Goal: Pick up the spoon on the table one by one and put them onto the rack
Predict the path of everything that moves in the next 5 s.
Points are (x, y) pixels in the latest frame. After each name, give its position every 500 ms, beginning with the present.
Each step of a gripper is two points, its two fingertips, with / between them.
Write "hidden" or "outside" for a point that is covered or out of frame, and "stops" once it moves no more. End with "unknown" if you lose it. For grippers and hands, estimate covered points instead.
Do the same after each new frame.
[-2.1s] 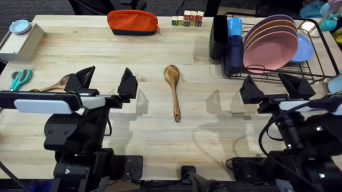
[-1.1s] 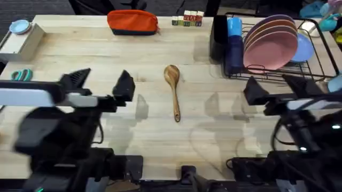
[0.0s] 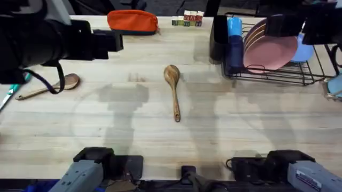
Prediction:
left gripper: (80, 35)/(121, 37) (57, 53)/(98, 56) (31, 64)/(68, 70) (27, 69)/(57, 77) (29, 74)/(57, 83) (33, 79)/(60, 88) (36, 83)/(62, 92) (37, 84)/(63, 92) (36, 84)/(63, 91) stops
right gripper: (266, 25)/(307, 24) (266, 25)/(307, 24) (266, 25)/(307, 24) (266, 25)/(307, 24) (265, 27)/(306, 26) (265, 29)/(305, 28) (264, 32)/(305, 30) stops

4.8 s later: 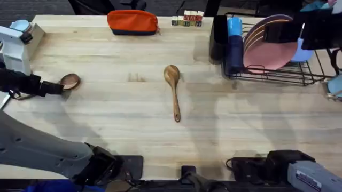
dark wooden spoon: (52, 87) (52, 87) (52, 87) (52, 85) (55, 84) (55, 84) (61, 82) (78, 68) (100, 53) (131, 38) (161, 22)
left gripper: (36, 85)/(63, 90) (37, 85)/(63, 89) (37, 84)/(63, 88) (43, 84)/(61, 86) (53, 82)/(58, 84) (55, 82)/(59, 84) (61, 79)/(65, 81) (77, 66)/(81, 68) (100, 52)/(104, 54) (131, 35)/(135, 38) (162, 19)/(166, 22)
right gripper: (264, 32)/(305, 30) (263, 32)/(304, 31) (261, 33)/(301, 31) (261, 33)/(301, 31) (261, 33)/(301, 31) (261, 33)/(301, 31) (261, 30)/(302, 28) (265, 25)/(306, 23) (268, 21)/(308, 20) (269, 19)/(310, 18) (271, 17)/(312, 16)

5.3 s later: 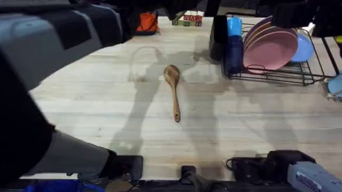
dark wooden spoon: (179, 13) (219, 8) (239, 10) (245, 17) (240, 22) (235, 29) (237, 33) stops
left gripper: (181, 10)/(184, 12) (220, 7)/(223, 10) (240, 9)/(243, 12) (247, 13)/(250, 17) (239, 21)/(242, 24) (229, 31)/(232, 34) (224, 27)/(234, 45) (209, 17)/(227, 37) (172, 31)/(192, 54) (153, 57)/(179, 75) (144, 69)/(178, 70)

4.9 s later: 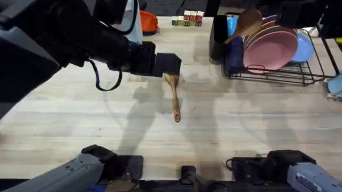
light wooden spoon: (174, 90) (174, 90) (174, 90) (174, 90) (172, 90) (169, 90) (174, 81) (182, 61) (188, 39) (200, 15) (209, 2)
left gripper: (144, 67)/(176, 71) (147, 75)/(183, 66) (152, 89)/(190, 85) (155, 92)/(185, 91) (162, 93)/(176, 93) (166, 93)/(171, 94) (171, 85)/(176, 86) (177, 66)/(183, 68) (184, 44)/(189, 46) outside outside

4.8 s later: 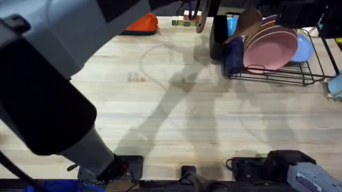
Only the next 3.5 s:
dark wooden spoon: (237, 34) (237, 34) (237, 34) (237, 34) (237, 34) (236, 34) (234, 36) (233, 40)
light wooden spoon: (207, 3) (213, 1) (225, 1) (223, 3) (222, 8) (221, 14) (218, 14) (217, 13)
left gripper: outside outside outside outside (219, 13)/(224, 15) (216, 19)/(231, 20) (209, 12)/(239, 13) (206, 3)/(238, 3)

